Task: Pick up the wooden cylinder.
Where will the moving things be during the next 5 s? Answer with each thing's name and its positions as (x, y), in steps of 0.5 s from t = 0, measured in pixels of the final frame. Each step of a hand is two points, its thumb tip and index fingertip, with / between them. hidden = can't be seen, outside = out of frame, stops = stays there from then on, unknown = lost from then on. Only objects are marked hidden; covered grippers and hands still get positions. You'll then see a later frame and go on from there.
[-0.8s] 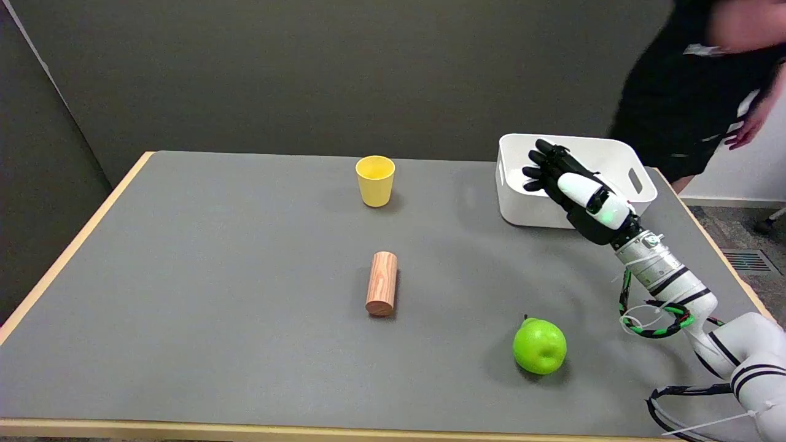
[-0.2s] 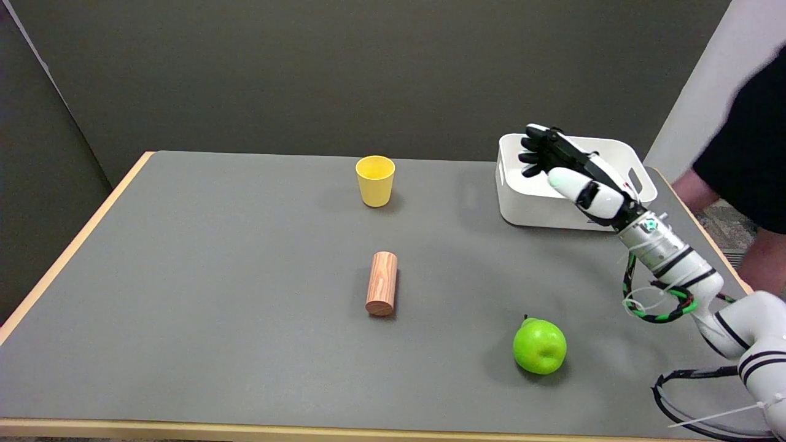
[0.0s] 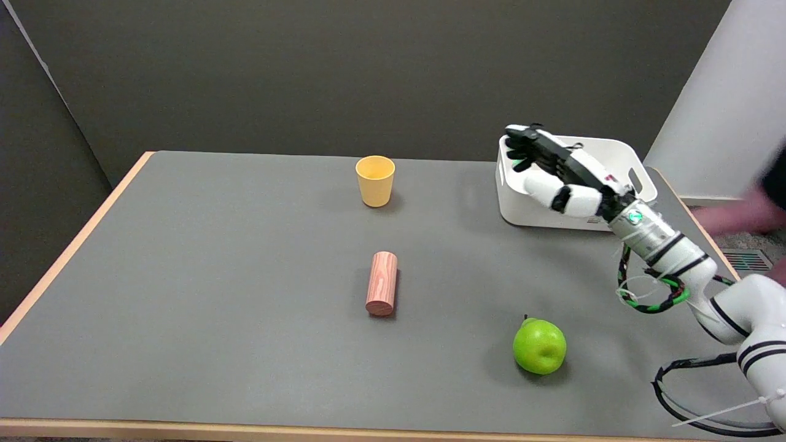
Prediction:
five-fingered robot hand: (526, 183)/(507, 128) (466, 224)/(447, 152) (427, 262)/(406, 181) (408, 284)/(387, 202) (405, 278)/(365, 207) (409, 276)/(351, 218) (414, 287)/(350, 241) (420, 299)/(349, 264) (415, 301)/(344, 272) (408, 302)/(339, 276) (397, 302)/(337, 283)

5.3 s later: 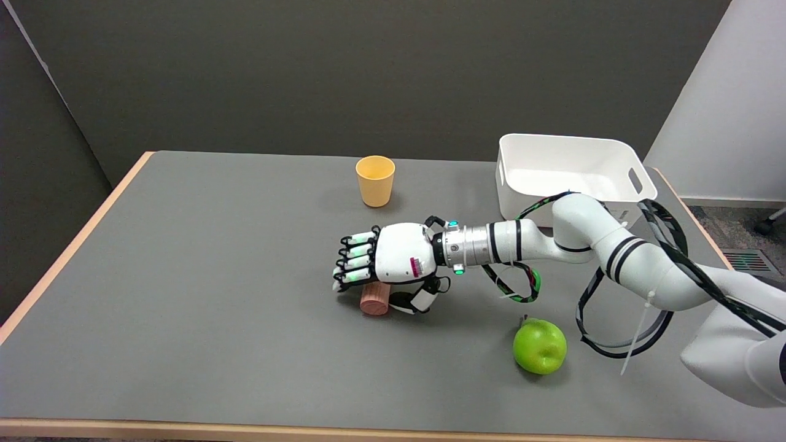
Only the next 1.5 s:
five-fingered robot hand: (391, 302)/(335, 287) (384, 306)/(344, 280) stops

